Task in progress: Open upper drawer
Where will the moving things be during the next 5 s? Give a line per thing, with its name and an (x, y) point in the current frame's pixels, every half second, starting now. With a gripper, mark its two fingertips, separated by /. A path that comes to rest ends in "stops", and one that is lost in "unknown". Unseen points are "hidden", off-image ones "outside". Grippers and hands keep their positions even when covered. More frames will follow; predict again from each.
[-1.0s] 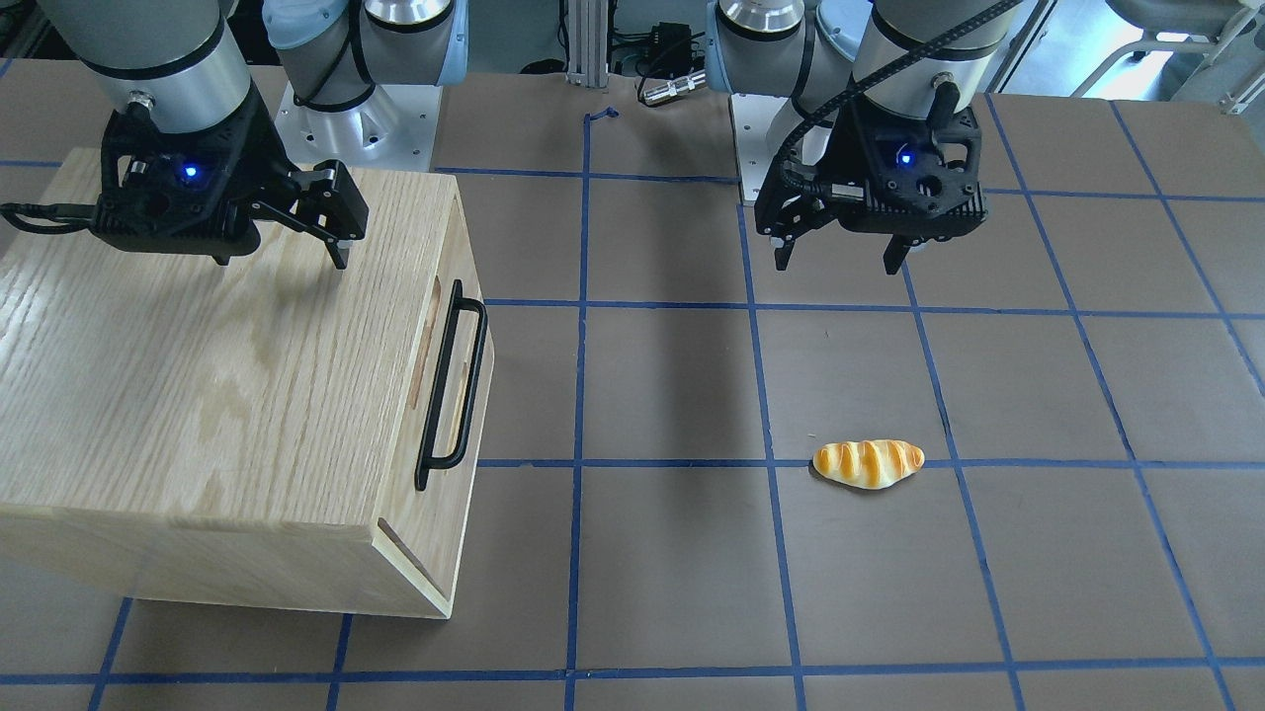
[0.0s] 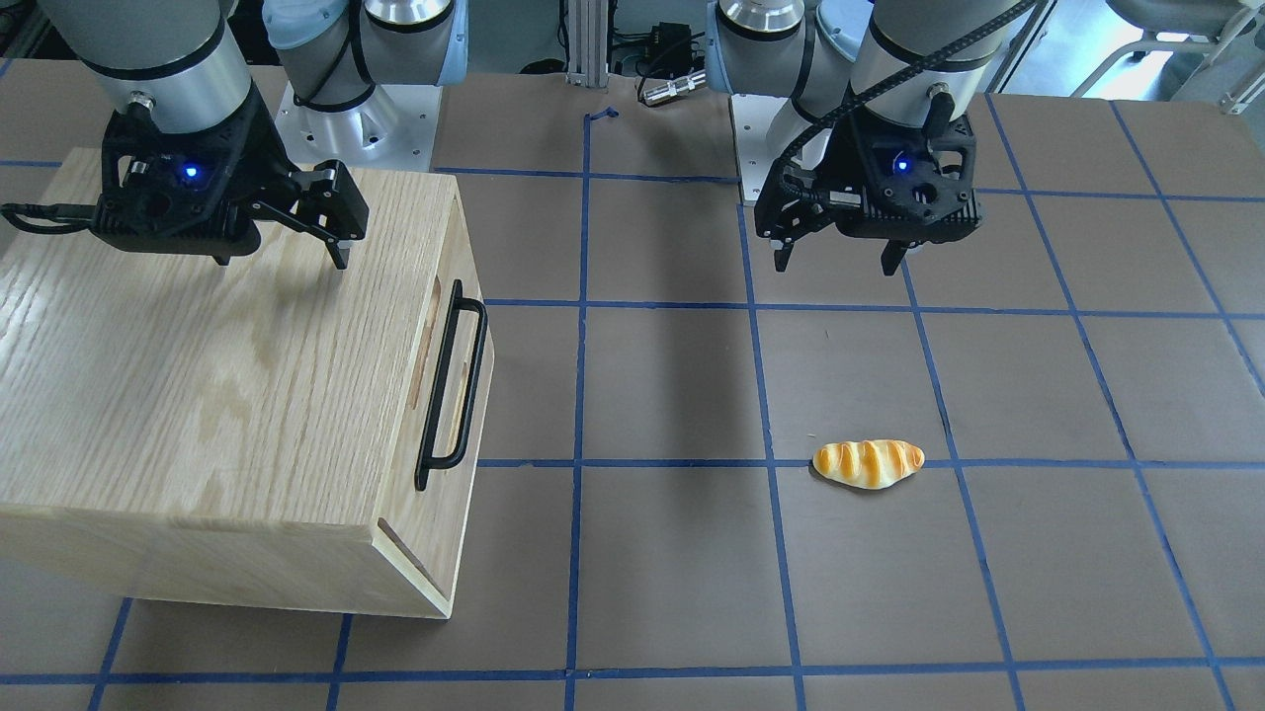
wooden drawer with black handle: (253, 375) (253, 375) (253, 375) (253, 375) (253, 375) (253, 375) (253, 375) (258, 376) (267, 376) (276, 377) (299, 378)
robot's left gripper: (882, 267)/(785, 265) (879, 268)/(782, 265) (879, 289)/(782, 286) (775, 387)/(686, 381) (652, 422)/(564, 414) (574, 429)/(485, 411) (542, 421)/(453, 399) (539, 425)/(452, 401) (548, 432)/(462, 410) (566, 431)/(481, 409) (581, 429)/(496, 408)

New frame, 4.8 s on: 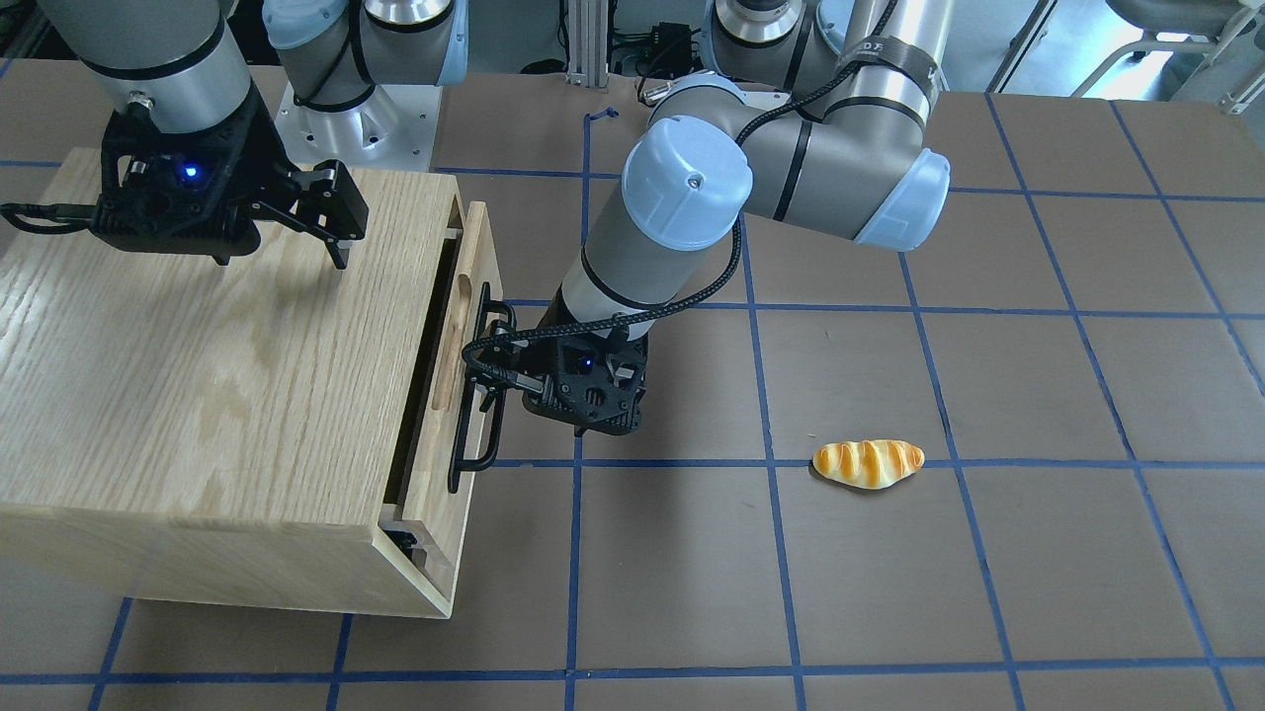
wooden drawer with black handle: (283, 377) (315, 379) (347, 380) (382, 382) (418, 383) (455, 385) (468, 386) stops
robot's left gripper: (576, 429)/(491, 407) (599, 432)/(514, 410) (649, 436)/(564, 415) (676, 441)/(592, 423) (726, 437)/(644, 423) (753, 429)/(672, 417) (768, 427)/(688, 417) (820, 400)/(739, 395) (891, 322)/(801, 323) (909, 260)/(812, 259) (914, 256)/(816, 251)

